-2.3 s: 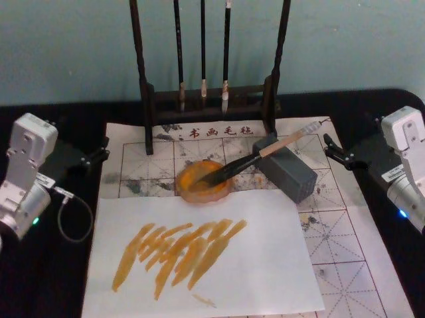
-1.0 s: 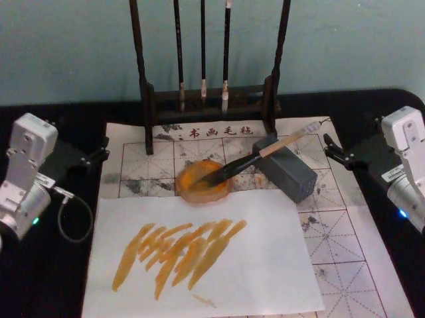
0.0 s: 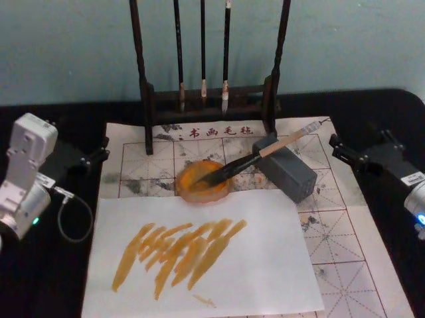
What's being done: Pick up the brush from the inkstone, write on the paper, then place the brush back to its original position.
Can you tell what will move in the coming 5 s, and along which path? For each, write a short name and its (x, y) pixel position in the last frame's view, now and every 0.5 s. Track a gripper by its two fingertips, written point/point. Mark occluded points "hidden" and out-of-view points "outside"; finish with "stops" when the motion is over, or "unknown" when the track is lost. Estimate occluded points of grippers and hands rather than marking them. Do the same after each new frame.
robot's right gripper: (334, 136)/(369, 125) (326, 131)/(348, 135) (316, 125)/(328, 139) (304, 124)/(314, 140) (299, 122)/(309, 139) (297, 121)/(307, 138) (298, 117)/(307, 134) (298, 116)/(307, 134) (298, 116)/(307, 134) (298, 116)/(306, 133) (300, 121)/(304, 129)

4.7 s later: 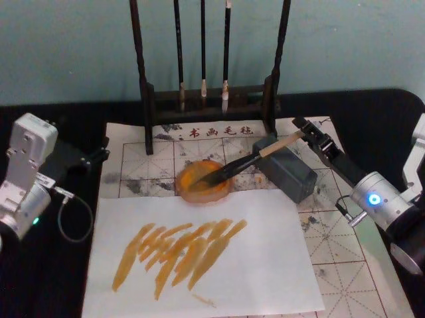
large wooden-handled brush: (249, 160) (249, 160) (249, 160) (249, 159) (250, 157) (250, 150) (250, 149) (260, 159) (269, 170) (272, 182) (272, 179)
robot's right gripper: (299, 118)/(305, 131) (301, 123)/(304, 128) (302, 124)/(304, 127) (302, 124)/(304, 127) (304, 121)/(305, 125) (305, 114)/(306, 117) (306, 110)/(307, 114) (316, 117)/(318, 120) (325, 125)/(327, 128) (326, 133)/(327, 135) (325, 132)/(327, 134)

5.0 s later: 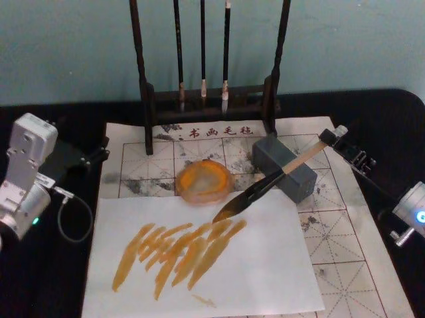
large wooden-handled brush: (272, 179) (273, 179) (272, 177) (273, 176) (274, 176) (276, 176) (280, 173) (283, 170) (286, 163) (284, 159) (279, 153)
robot's right gripper: (325, 132)/(327, 134) (323, 132)/(325, 133) (321, 128)/(323, 129) (318, 131)/(321, 131) (320, 131)/(323, 132) (325, 129)/(328, 130) (329, 126)/(332, 127) (332, 125)/(335, 126) (337, 117)/(339, 118) (336, 115)/(338, 116) (333, 109)/(336, 111)

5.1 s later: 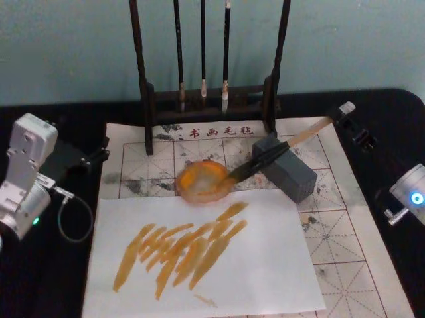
large wooden-handled brush: (278, 151) (268, 142) (257, 144) (252, 148) (248, 152) (248, 154) stops
robot's right gripper: (333, 107)/(335, 109) (322, 100)/(324, 102) (309, 104)/(311, 107) (301, 109)/(303, 112) (298, 112)/(300, 115) (298, 115)/(300, 118) (297, 119)/(300, 122) (297, 121)/(299, 124) (297, 121)/(299, 124) (297, 121)/(299, 124) (294, 118)/(300, 126)

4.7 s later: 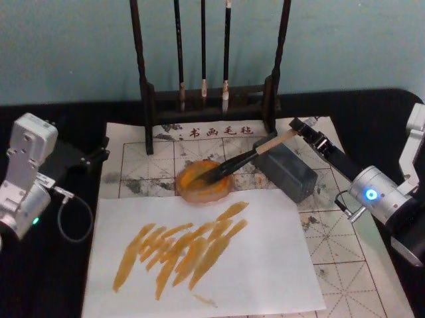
robot's right gripper: (296, 121)/(299, 125) (292, 116)/(301, 127) (292, 115)/(303, 130) (296, 114)/(308, 128) (313, 131)/(333, 134) (318, 149)/(346, 141) stops

